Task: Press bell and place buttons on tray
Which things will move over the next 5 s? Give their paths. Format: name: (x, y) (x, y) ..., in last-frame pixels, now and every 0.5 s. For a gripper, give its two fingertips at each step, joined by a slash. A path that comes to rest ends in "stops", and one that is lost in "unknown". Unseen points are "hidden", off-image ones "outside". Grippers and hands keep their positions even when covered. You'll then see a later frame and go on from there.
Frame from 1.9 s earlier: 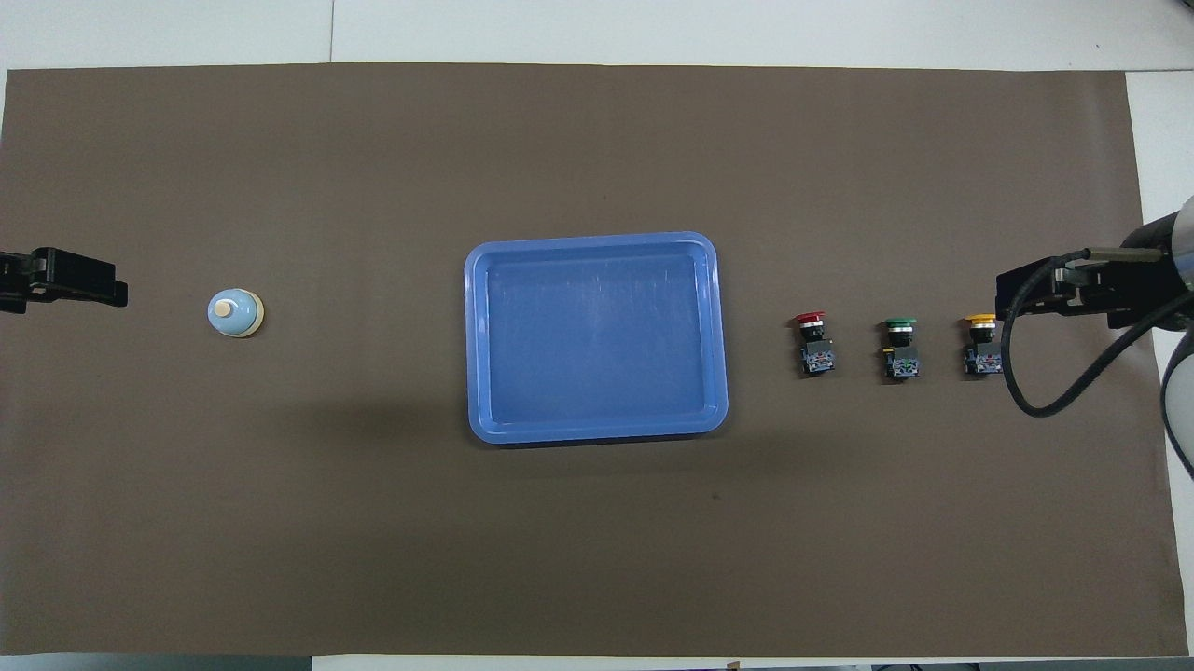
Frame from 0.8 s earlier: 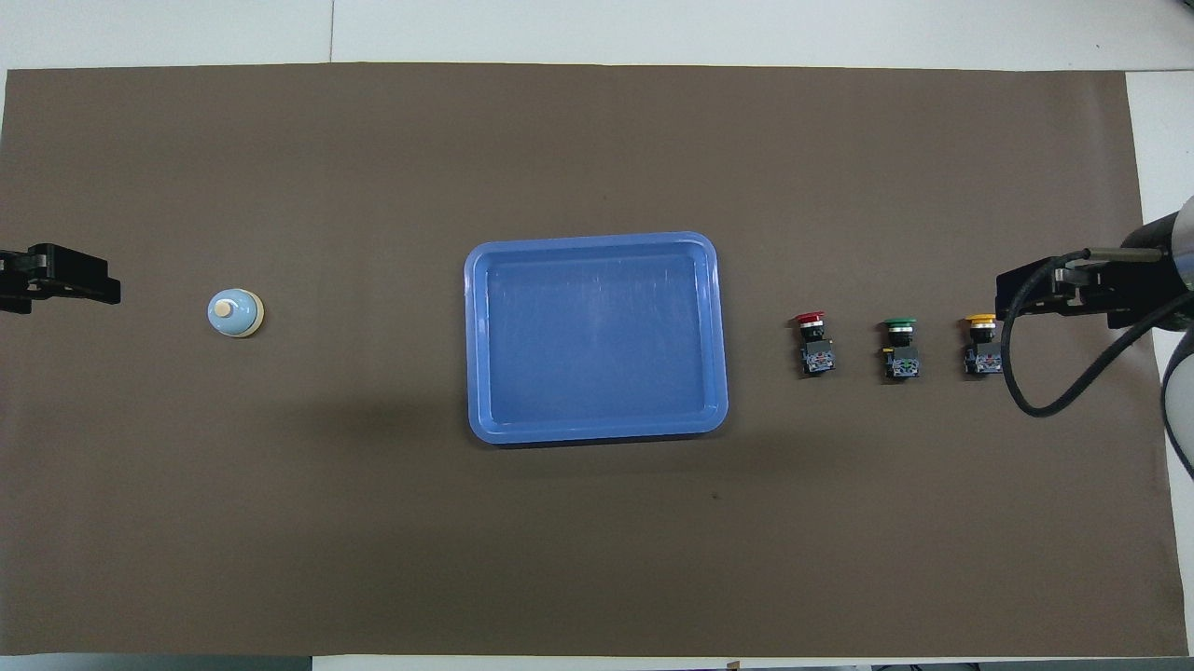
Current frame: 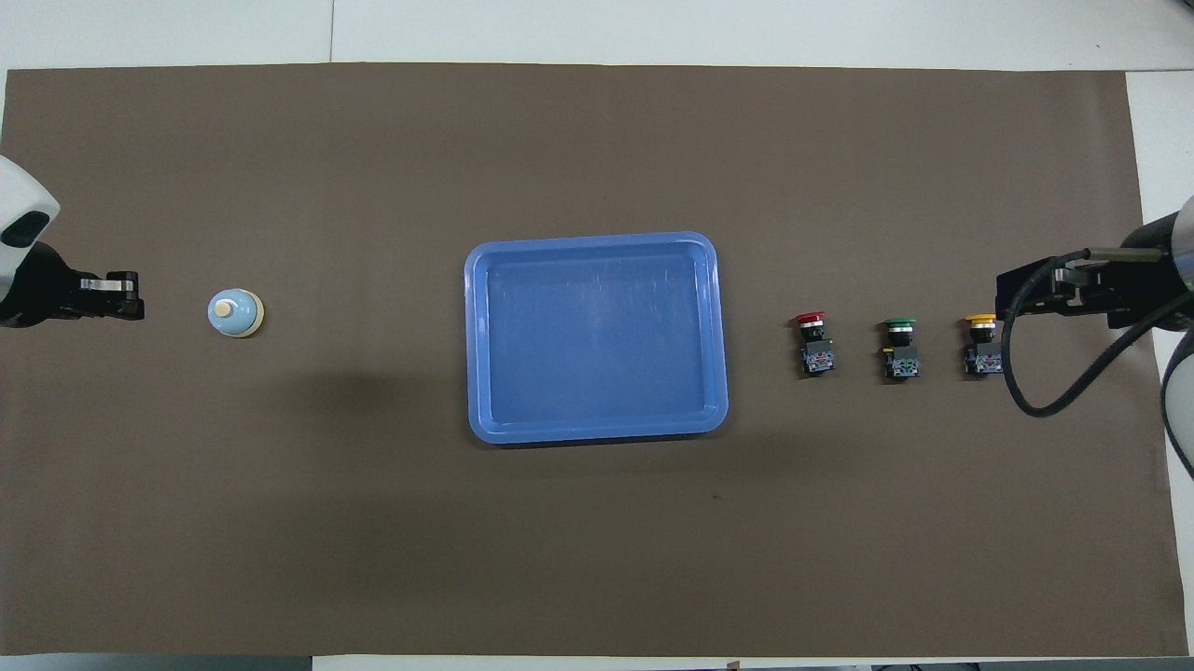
robot's left gripper: (114, 304)/(114, 304) (173, 302)/(172, 302) (195, 292)/(194, 293) (206, 295)/(205, 295) (183, 294)/(181, 294) (141, 302)/(82, 308) (107, 336)/(8, 346) (149, 341)/(52, 345) (140, 329)/(42, 334) (131, 327)/(30, 331) (129, 327)/(28, 331)
robot's right gripper: (1111, 314)/(1005, 306) (1111, 314)/(1005, 306) (1111, 314)/(1005, 306) (1111, 314)/(1005, 306) (1111, 314)/(1005, 306) (1111, 314)/(1005, 306) (1113, 313)/(1009, 310) (1088, 326)/(1006, 316) (1025, 348)/(955, 339) (1032, 362)/(964, 362) (1014, 365)/(964, 365)

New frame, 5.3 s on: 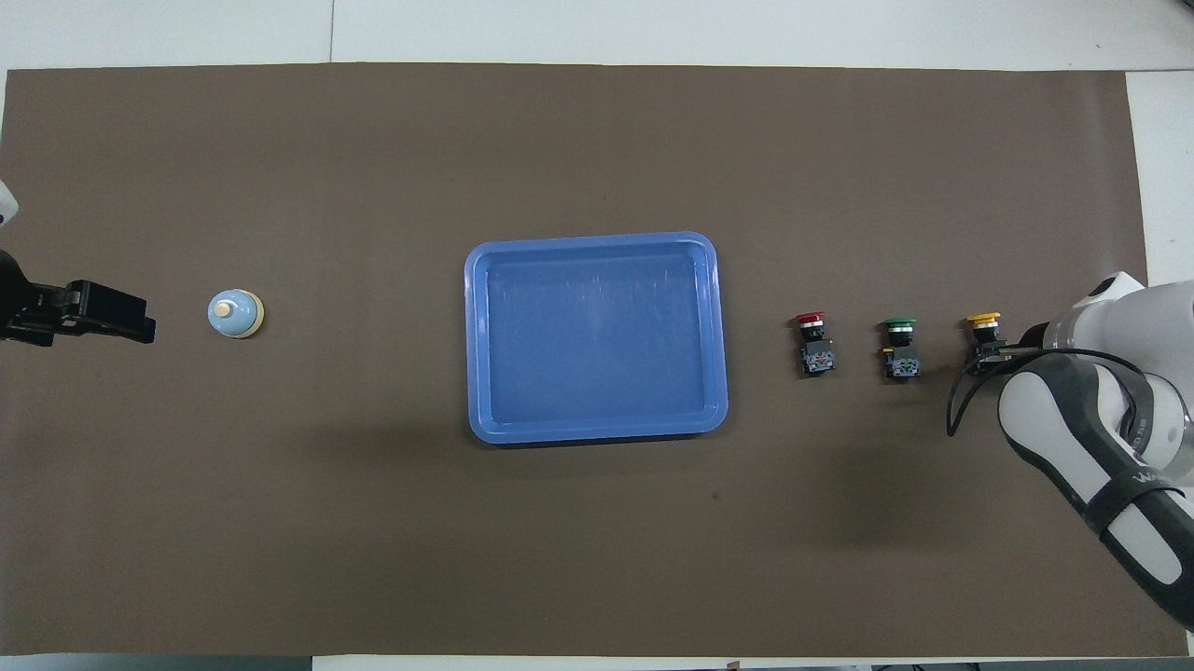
yellow push button: (987, 345) (972, 309) (776, 309) hidden (683, 339) stops
green push button: (901, 350) (901, 350) (901, 350) (901, 350) (901, 350) hidden hidden hidden (901, 350) (903, 344) (861, 322)
robot's right gripper: (1002, 363)/(973, 363) (988, 328)/(958, 329) (781, 328)/(750, 329) (693, 356)/(664, 356) (696, 362)/(663, 359) (743, 338)/(675, 330) (872, 297)/(803, 293) (916, 325)/(846, 324) (939, 351)/(873, 349) (919, 350)/(889, 350) (913, 314)/(882, 315)

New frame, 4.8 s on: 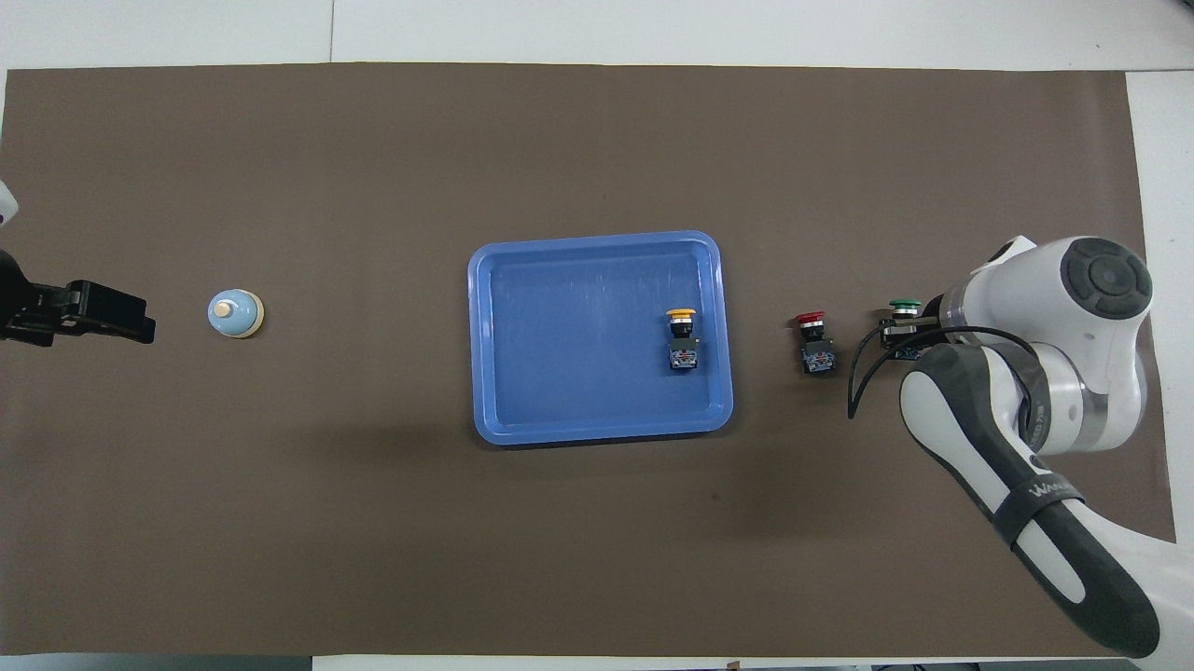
green push button: (907, 330) (765, 305) hidden hidden hidden (616, 352) stops
red push button: (815, 343) hidden hidden (815, 343) (815, 343) hidden (815, 343) (815, 343) (815, 343) (791, 326) (754, 300)
robot's right gripper: (919, 335)/(890, 336) (789, 305)/(757, 307) (647, 330)/(617, 332) (633, 346)/(605, 347) (639, 359)/(584, 363) (823, 288)/(746, 285) (875, 314)/(806, 311) (857, 342)/(791, 339) (850, 352)/(792, 349) (825, 347)/(797, 346) (719, 324)/(686, 326)

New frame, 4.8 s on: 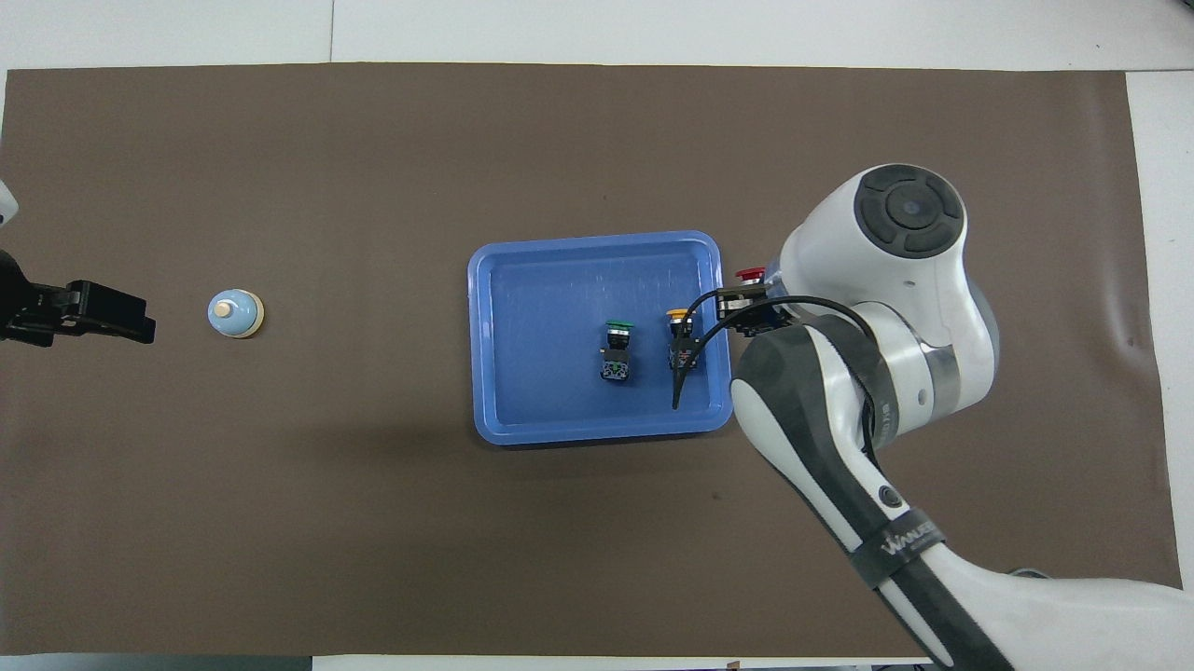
red push button: (754, 300) hidden hidden hidden (554, 356) stops
robot's right gripper: (776, 320)/(744, 321) (586, 359)/(555, 359) (565, 363)/(536, 361) (582, 374)/(536, 371) (660, 310)/(579, 307) (904, 280)/(808, 293) (1072, 294)/(970, 304) (1095, 322)/(995, 327) (1108, 324)/(1007, 327) stops

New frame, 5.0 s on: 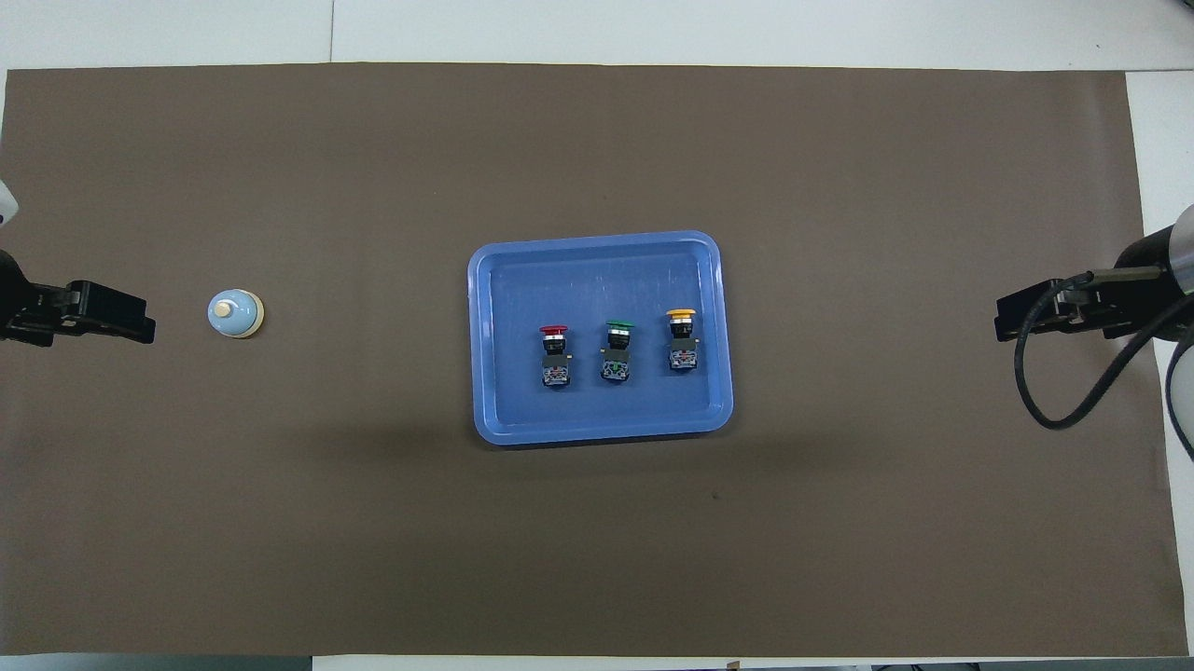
robot's left gripper: (129, 327)/(28, 332) (140, 327)/(40, 331) (106, 326)/(90, 328) (156, 325)/(156, 325) (189, 300)/(189, 300) (201, 307)/(201, 307) (199, 306)/(199, 306) (159, 292)/(151, 293) (145, 307)/(54, 314) stops

